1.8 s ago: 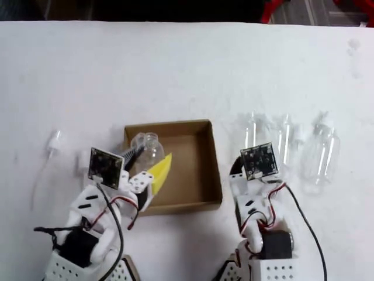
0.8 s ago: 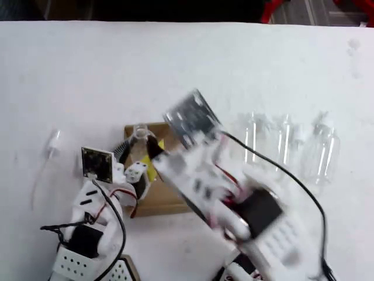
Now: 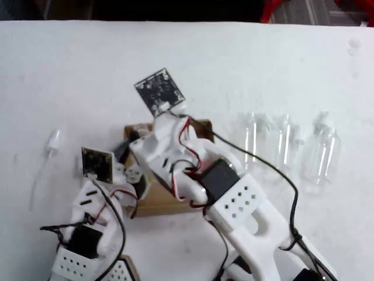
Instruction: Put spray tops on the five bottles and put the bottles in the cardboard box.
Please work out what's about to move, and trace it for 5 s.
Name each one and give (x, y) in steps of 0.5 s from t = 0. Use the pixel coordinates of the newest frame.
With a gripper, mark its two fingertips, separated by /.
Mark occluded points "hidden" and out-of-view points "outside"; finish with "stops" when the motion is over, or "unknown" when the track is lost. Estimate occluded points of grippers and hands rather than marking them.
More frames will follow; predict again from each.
clear plastic bottle: (141, 143) (141, 143) (144, 141) (150, 138) (155, 136) (154, 153) (146, 169) (138, 184) (142, 184) stops
clear plastic bottle: hidden hidden hidden hidden (156, 156) (166, 151) (167, 149) stops
left gripper: (133, 137)/(163, 139) (133, 137)/(163, 139) (123, 138)/(159, 140) (106, 140)/(153, 140) (86, 141)/(142, 139) (53, 145)/(103, 125) (43, 147)/(90, 122) (33, 149)/(78, 120) (33, 149)/(78, 120) (34, 150)/(79, 120) (39, 148)/(86, 122)
right gripper: (132, 131)/(155, 121) (132, 132)/(150, 123) (136, 129)/(151, 121) (141, 124)/(156, 116) (146, 120)/(161, 113) (146, 142)/(160, 134) (137, 162)/(149, 152) (127, 181)/(137, 169) (131, 182)/(142, 166) (168, 143)/(185, 129) (182, 148)/(190, 129)

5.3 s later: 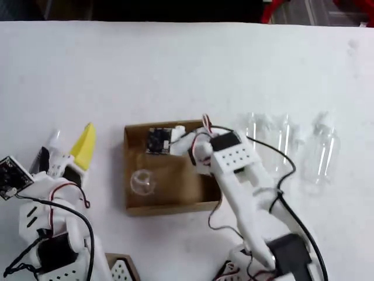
clear plastic bottle: (168, 148) (175, 147) (176, 151) (172, 151) (169, 148) (169, 147) (169, 150) (169, 149) (168, 148) (166, 147) (158, 137)
left gripper: (43, 146)/(91, 122) (43, 146)/(91, 122) (47, 146)/(94, 123) (49, 146)/(96, 124) (49, 146)/(96, 124) (49, 146)/(96, 124) (49, 146)/(96, 124) (49, 146)/(96, 124) (49, 146)/(97, 124) (49, 146)/(97, 124) (59, 143)/(108, 126)
right gripper: (186, 159)/(186, 135) (185, 157)/(183, 133) (184, 161)/(180, 136) (182, 162)/(178, 137) (179, 160)/(176, 135) (177, 160)/(174, 135) (177, 161)/(175, 138) (178, 160)/(176, 138) (177, 159)/(176, 137) (176, 159)/(176, 137) (168, 150)/(170, 126)

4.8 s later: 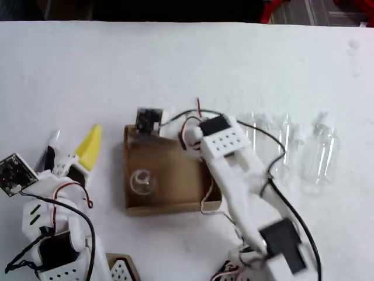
clear plastic bottle: (163, 139) (150, 134) hidden hidden (144, 142) (165, 154) (191, 169) (173, 174) (177, 173) (181, 172) (183, 172)
left gripper: (50, 146)/(98, 124) (72, 139)/(123, 130) (74, 139)/(123, 132) (84, 137)/(136, 146) (51, 144)/(100, 127) (47, 145)/(95, 123) (49, 144)/(98, 123) stops
right gripper: (173, 152)/(175, 129) (160, 148)/(162, 123) (150, 148)/(154, 123) (146, 146)/(151, 121) (138, 140)/(147, 119) (153, 131)/(163, 111) (174, 121)/(183, 102) (182, 137)/(200, 123) (166, 151)/(186, 138) (165, 159)/(185, 146) (168, 163)/(186, 151)

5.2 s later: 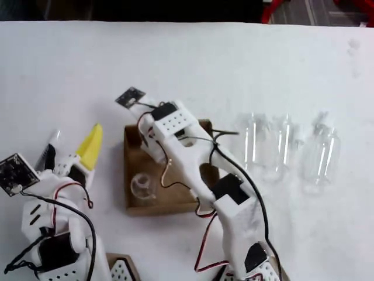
clear plastic bottle: (183, 172) (184, 167) (188, 190) (189, 191) (189, 191) (189, 191) (189, 191) (188, 190) (187, 188) (185, 172) (173, 144)
left gripper: (50, 144)/(98, 123) (50, 144)/(98, 123) (50, 144)/(98, 123) (50, 144)/(99, 123) (50, 145)/(99, 124) (50, 145)/(99, 124) (50, 145)/(99, 124) (50, 145)/(99, 124) (50, 145)/(99, 124) (51, 144)/(100, 123) (60, 140)/(110, 125)
right gripper: (168, 163)/(185, 152) (160, 143)/(174, 134) (162, 120)/(179, 110) (193, 156)/(206, 139) (219, 183)/(228, 162) (214, 198)/(217, 174) (205, 203)/(204, 176) (204, 201)/(202, 176) (202, 199)/(200, 177) (200, 184)/(198, 161) (187, 156)/(187, 133)

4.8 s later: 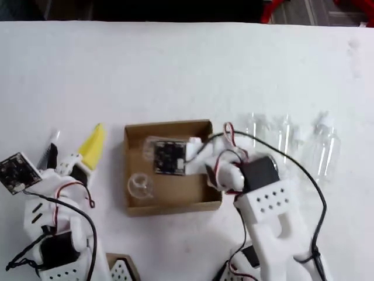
clear plastic bottle: (181, 150) (162, 135) (153, 135) (146, 138) (142, 140) (139, 141) (138, 142) (138, 142) (138, 141) stops
left gripper: (52, 143)/(100, 123) (72, 135)/(124, 129) (73, 134)/(126, 130) (71, 135)/(124, 130) (64, 137)/(117, 128) (54, 139)/(106, 124) (54, 139)/(106, 124) (54, 139)/(106, 124) (60, 149)/(97, 137) (66, 158)/(88, 150) (71, 167)/(79, 163)
right gripper: (196, 163)/(195, 139) (173, 147)/(174, 125) (159, 143)/(161, 121) (146, 142)/(152, 120) (137, 141)/(144, 121) (133, 142)/(138, 121) (128, 143)/(133, 119) (119, 132)/(124, 107) (140, 131)/(144, 109) (160, 130)/(164, 112) (181, 129)/(183, 115)

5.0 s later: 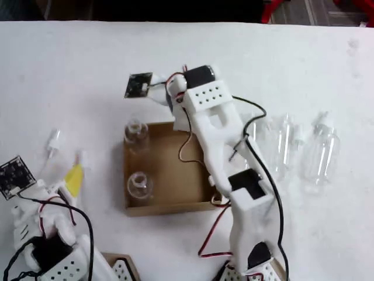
clear plastic bottle: (141, 187) (142, 182) (142, 178) (143, 169) (143, 159) stops
clear plastic bottle: (137, 138) (139, 134) (141, 130) (144, 121) (146, 113) stops
cardboard box: (171, 168) (172, 164) (173, 160) (174, 153) (174, 145) stops
left gripper: (71, 167)/(79, 163) (71, 167)/(79, 163) (71, 167)/(79, 163) (71, 167)/(79, 163) (71, 167)/(79, 163) (71, 167)/(79, 163) (71, 167)/(79, 163) (71, 165)/(79, 161) (71, 164)/(79, 160) (68, 164)/(76, 160) (52, 158)/(58, 154)
right gripper: (181, 129)/(183, 115) (181, 126)/(184, 114) (182, 122)/(184, 112) (184, 116)/(186, 107) (187, 109)/(189, 98) (203, 103)/(208, 89) (281, 76)/(297, 66) (325, 127)/(341, 125) (313, 170)/(324, 171) (283, 172)/(291, 171) (268, 175)/(275, 174)

